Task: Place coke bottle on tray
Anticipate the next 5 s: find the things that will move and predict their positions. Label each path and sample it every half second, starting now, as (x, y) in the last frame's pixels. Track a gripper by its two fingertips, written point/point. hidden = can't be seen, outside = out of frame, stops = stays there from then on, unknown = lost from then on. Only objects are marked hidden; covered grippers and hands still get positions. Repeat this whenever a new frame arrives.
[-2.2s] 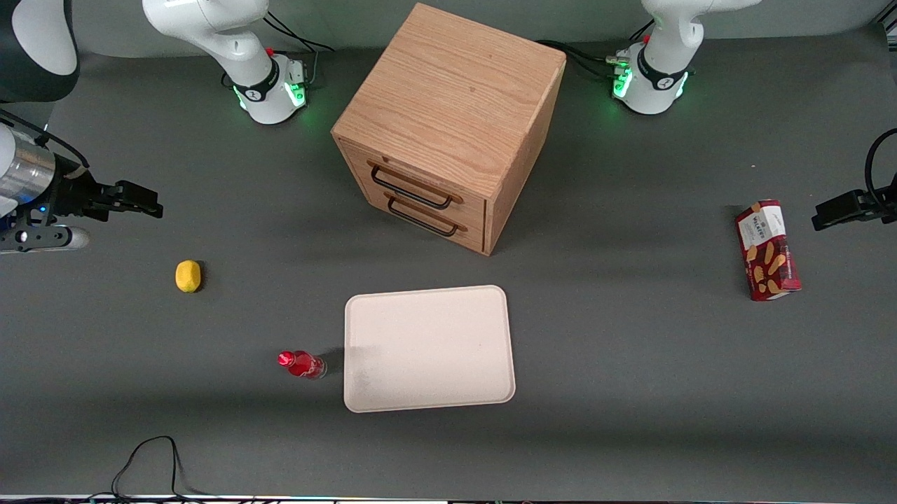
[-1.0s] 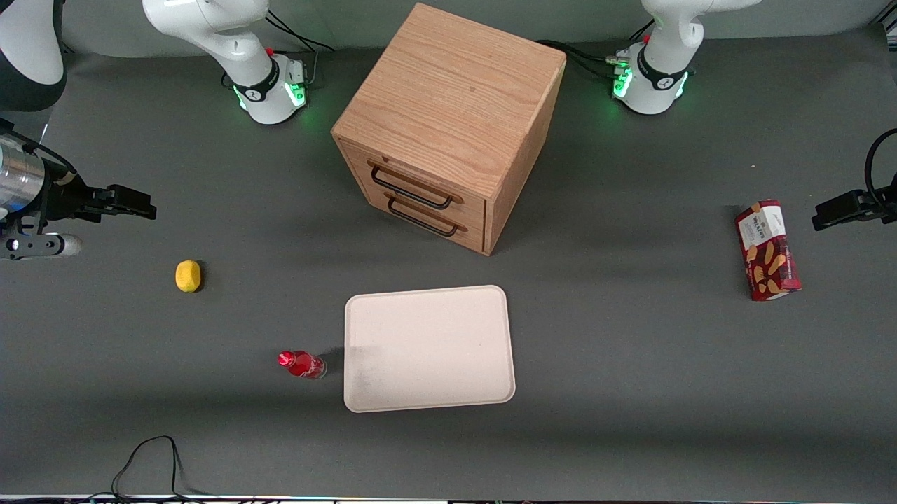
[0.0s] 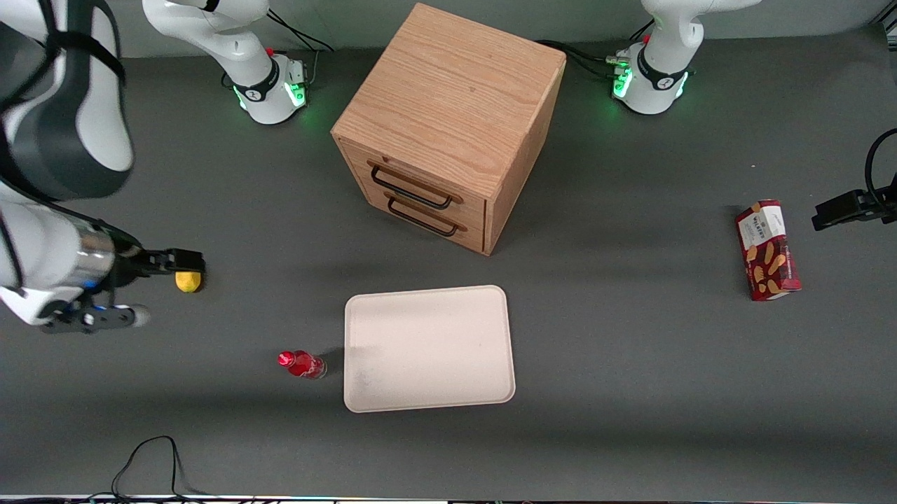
red coke bottle: (303, 365) (303, 365) (303, 365) (303, 365) (303, 365) (303, 365) (303, 358) (282, 331) (250, 299) (232, 288) (278, 284)
gripper: (153, 271)/(203, 267) (214, 316)/(261, 312) (254, 346)/(299, 345) (264, 352)/(306, 351) (271, 356)/(309, 355) (281, 360)/(304, 359) (285, 358)/(299, 359) (269, 330)/(284, 331) (218, 288)/(235, 289) (195, 275)/(213, 276) (238, 267)/(257, 268)

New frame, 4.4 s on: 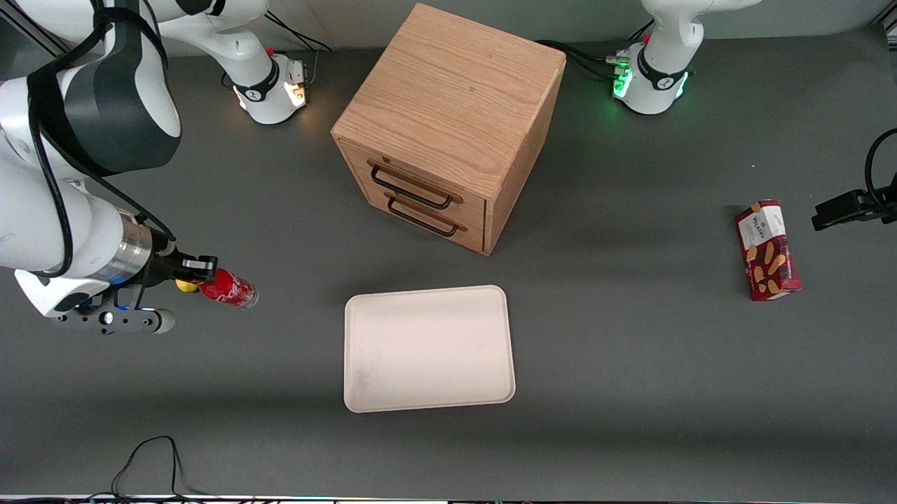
red coke bottle: (227, 288) (273, 284) (319, 281) (344, 333) (371, 359) (358, 369) stops
gripper: (195, 276)/(213, 276) (228, 269)/(247, 269) (297, 266)/(315, 267) (326, 320)/(342, 321) (353, 345)/(368, 346) (337, 355)/(351, 357) (339, 358)/(353, 360) (334, 362)/(357, 366) (321, 361)/(363, 367) (292, 351)/(335, 360) (227, 309)/(273, 311)

